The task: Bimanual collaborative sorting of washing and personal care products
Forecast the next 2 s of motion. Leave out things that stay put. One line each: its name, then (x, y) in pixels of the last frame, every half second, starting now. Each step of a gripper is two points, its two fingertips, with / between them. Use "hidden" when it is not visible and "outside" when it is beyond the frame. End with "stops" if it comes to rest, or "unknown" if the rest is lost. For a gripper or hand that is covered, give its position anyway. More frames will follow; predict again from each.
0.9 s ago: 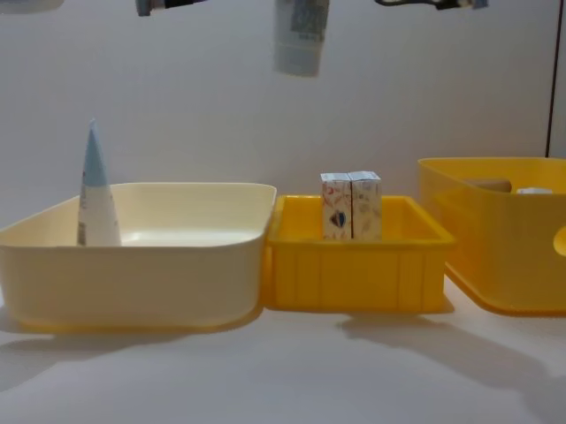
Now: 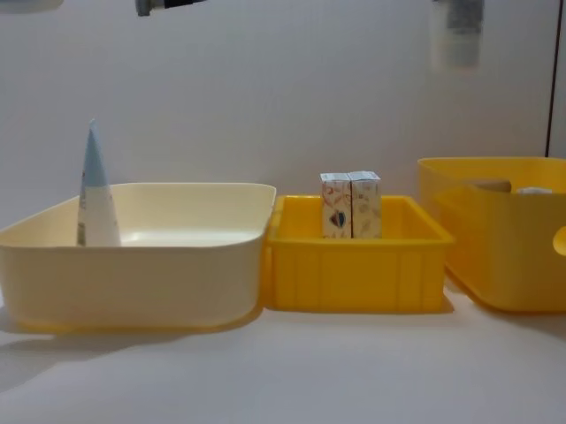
white and light blue tube: (458, 4) (519, 33) (547, 98) (533, 154) (507, 190)
right gripper: outside (519, 42)/(525, 39) (523, 58)/(530, 54) (528, 72)/(535, 68) (532, 77)/(538, 73)

